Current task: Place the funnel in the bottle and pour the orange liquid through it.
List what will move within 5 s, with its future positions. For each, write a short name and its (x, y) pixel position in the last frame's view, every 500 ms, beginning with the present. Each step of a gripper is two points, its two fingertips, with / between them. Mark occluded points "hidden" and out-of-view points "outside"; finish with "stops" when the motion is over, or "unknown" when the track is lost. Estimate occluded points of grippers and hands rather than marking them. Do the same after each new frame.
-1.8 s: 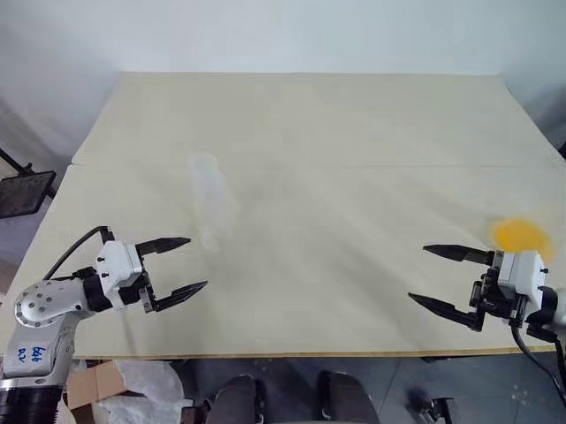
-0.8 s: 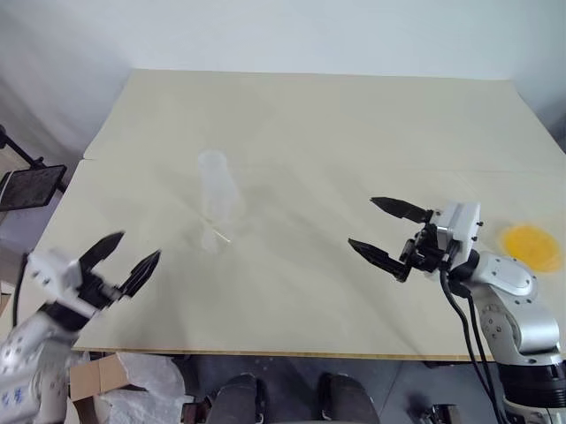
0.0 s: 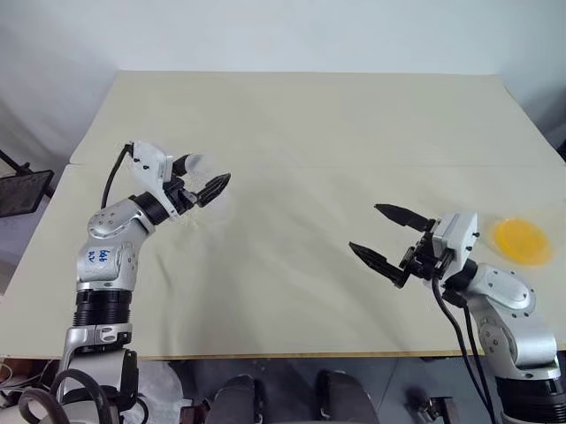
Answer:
translucent plastic conical flask: (209, 193) (215, 179) (321, 216) stops
clear funnel: (191, 232) (180, 235) (177, 237) (177, 237) (177, 237) (177, 237) (175, 236) (189, 225) (238, 198) (288, 171) (322, 169)
left gripper: (196, 155)/(231, 173) (204, 147)/(233, 160) (333, 180)/(344, 210) (339, 178)/(350, 216) (228, 188)/(249, 218) (139, 235)/(168, 255) (134, 244)/(163, 261) (177, 216)/(202, 232) (231, 193)/(246, 206) (285, 171)/(290, 180) (318, 171)/(319, 180)
right gripper: (373, 206)/(348, 242) (375, 208)/(348, 244) (434, 239)/(398, 272) (445, 236)/(403, 268) (405, 221)/(376, 262) (362, 224)/(346, 272) (347, 229)/(335, 279) (367, 228)/(349, 273) (403, 227)/(374, 266) (439, 227)/(400, 258) (449, 230)/(405, 256)

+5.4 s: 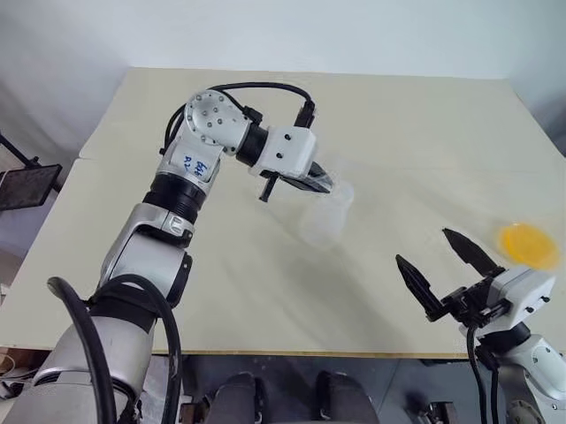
clear plastic juice bottle: (543, 230) (543, 230) (543, 230) (541, 227) (541, 227) (541, 225) (540, 222) (524, 214) (515, 211) stops
left gripper: (333, 183)/(331, 192) (312, 187)/(307, 216) (261, 208)/(265, 246) (258, 213)/(264, 252) (260, 214)/(268, 253) (260, 217)/(269, 256) (259, 214)/(269, 252) stops
right gripper: (442, 229)/(396, 254) (488, 242)/(458, 266) (564, 269)/(562, 290) outside outside (564, 185)/(564, 193) (564, 179)/(564, 186) (564, 176)/(549, 183) (564, 174)/(532, 182) (564, 172)/(520, 180) (564, 170)/(509, 180)

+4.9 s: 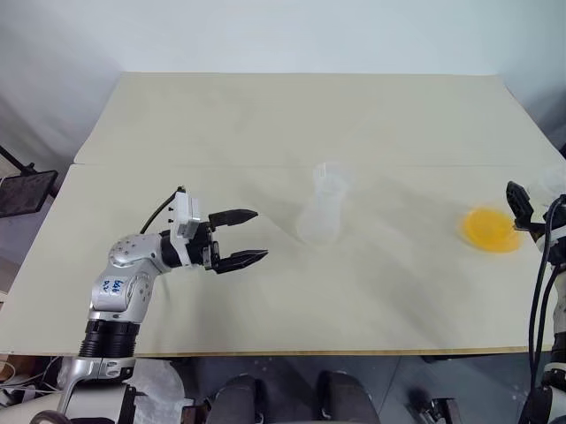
clear plastic juice bottle: (515, 209) (515, 208) (510, 200) (466, 177) (410, 153) (410, 139) (411, 125) (411, 118) (409, 115) (408, 112) (408, 110)
left gripper: (258, 213)/(269, 252) (258, 213)/(269, 252) (259, 211)/(270, 250) (261, 203)/(274, 240) (264, 195)/(280, 232) (268, 197)/(285, 233) (272, 198)/(289, 234) (275, 198)/(292, 235) (276, 198)/(294, 235) stops
right gripper: (564, 171)/(509, 181) (564, 166)/(509, 174) (556, 158)/(512, 166) (490, 136)/(453, 153) (399, 122)/(376, 145) (385, 128)/(369, 135) (370, 134)/(363, 126) (363, 137)/(358, 122) (361, 137)/(355, 122) stops

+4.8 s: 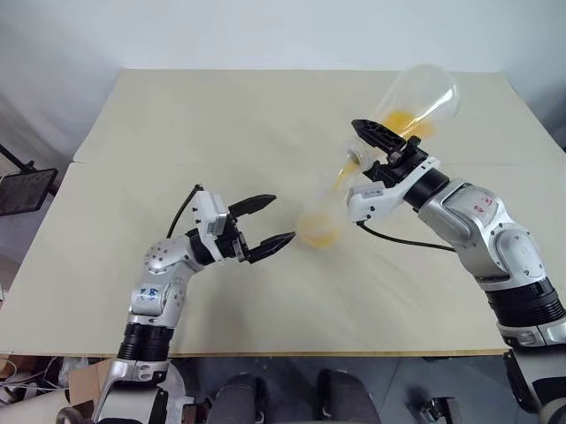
clear plastic juice bottle: (407, 111) (410, 109) (412, 107) (413, 105) (414, 102) (415, 100) (419, 91) (418, 87) (416, 87) (432, 106) (515, 161)
left gripper: (277, 196)/(296, 232) (279, 197)/(298, 233) (281, 197)/(300, 233) (280, 192)/(301, 228) stops
right gripper: (357, 136)/(351, 122) (358, 135)/(352, 120) (358, 133)/(353, 118) (357, 134)/(352, 119) (358, 134)/(353, 119) (358, 133)/(352, 118) (358, 127)/(352, 112) (356, 125)/(350, 110) (355, 125)/(348, 110) (386, 115)/(387, 90) (555, 118)/(514, 122)

